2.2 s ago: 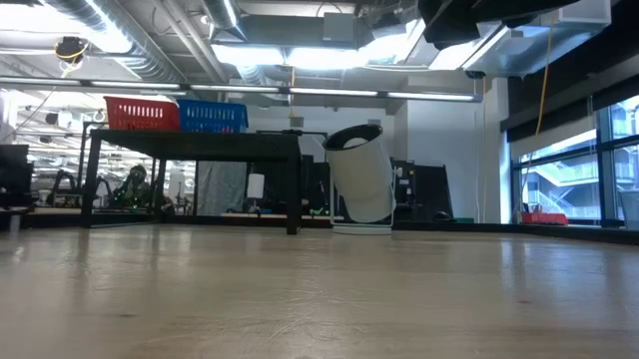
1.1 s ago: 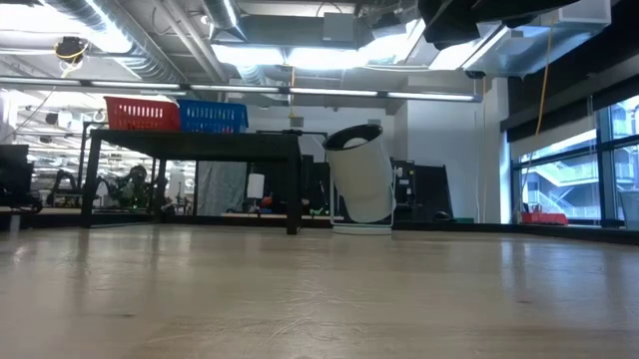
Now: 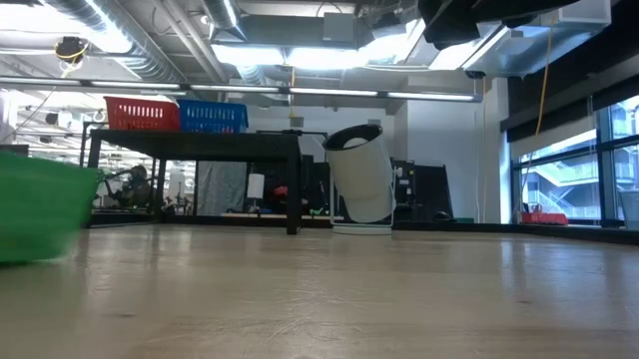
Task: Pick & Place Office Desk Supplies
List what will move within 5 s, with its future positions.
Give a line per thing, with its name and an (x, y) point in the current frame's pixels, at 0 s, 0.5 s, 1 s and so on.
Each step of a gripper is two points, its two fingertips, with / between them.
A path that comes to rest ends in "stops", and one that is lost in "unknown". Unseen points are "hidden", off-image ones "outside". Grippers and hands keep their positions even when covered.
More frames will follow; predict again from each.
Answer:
green plastic basket: (12, 206) (168, 192) (281, 142) (298, 93) (295, 97) (278, 109) (273, 111) (275, 113) (275, 113) (275, 117) (275, 119)
robot's left gripper: outside (127, 208)/(126, 208) (264, 148)/(264, 148) (311, 70)/(311, 70) (295, 96)/(295, 96) (275, 112)/(275, 112) (270, 114)/(270, 114) (269, 115)/(269, 115) (270, 115)/(270, 115) (270, 124)/(270, 124) (269, 124)/(268, 125)
robot's right gripper: (475, 18)/(429, 38) (475, 18)/(429, 38) (475, 18)/(429, 38) (475, 18)/(429, 38) (475, 18)/(429, 38) (493, 4)/(439, 30) (472, 19)/(427, 40) (458, 26)/(422, 48) stops

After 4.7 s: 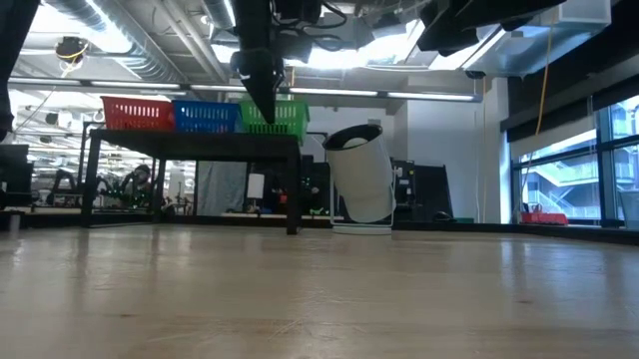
robot's left gripper: (270, 124)/(270, 124) (270, 124)/(268, 125) (274, 113)/(271, 115) (274, 88)/(271, 90) (247, 10)/(247, 1) outside outside (162, 4)/outside outside (142, 9)/outside (151, 43)/(130, 20)

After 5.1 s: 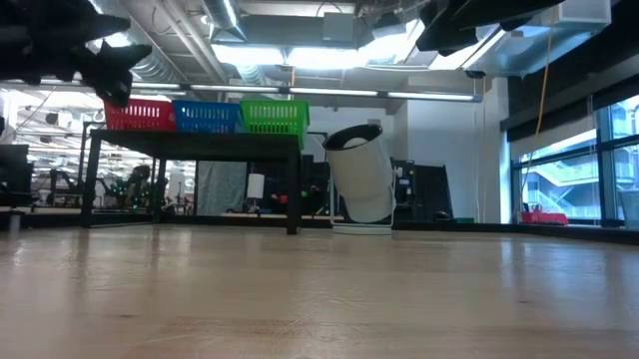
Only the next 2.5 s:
robot's left gripper: (152, 49)/(132, 27) (160, 74)/(145, 55) stops
robot's right gripper: (456, 26)/(420, 47) (436, 38)/(412, 56) (439, 70)/(426, 86) (452, 108)/(444, 121) (474, 112)/(468, 126) (488, 128)/(482, 142)

